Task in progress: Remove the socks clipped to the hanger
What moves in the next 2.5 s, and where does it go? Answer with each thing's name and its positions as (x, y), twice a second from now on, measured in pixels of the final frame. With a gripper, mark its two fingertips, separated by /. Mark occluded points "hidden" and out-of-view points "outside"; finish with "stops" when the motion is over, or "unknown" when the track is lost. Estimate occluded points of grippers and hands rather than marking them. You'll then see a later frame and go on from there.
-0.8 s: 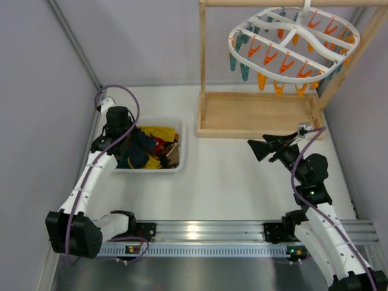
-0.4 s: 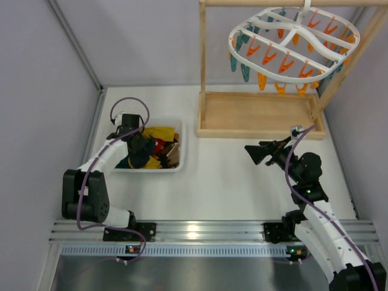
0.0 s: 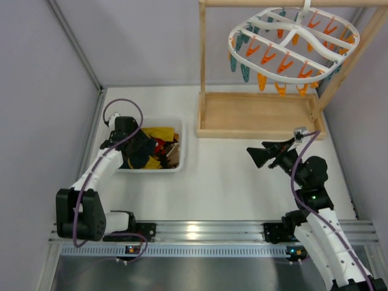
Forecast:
robot's left gripper: (135, 147)/(146, 138) (123, 146)/(140, 133) (113, 139)/(136, 135) (99, 151)/(125, 149) stops
robot's right gripper: (248, 147)/(262, 142) (263, 138)/(282, 135) (286, 134)/(313, 132) (302, 148)/(332, 149) (305, 154)/(336, 155) (298, 155)/(328, 156)

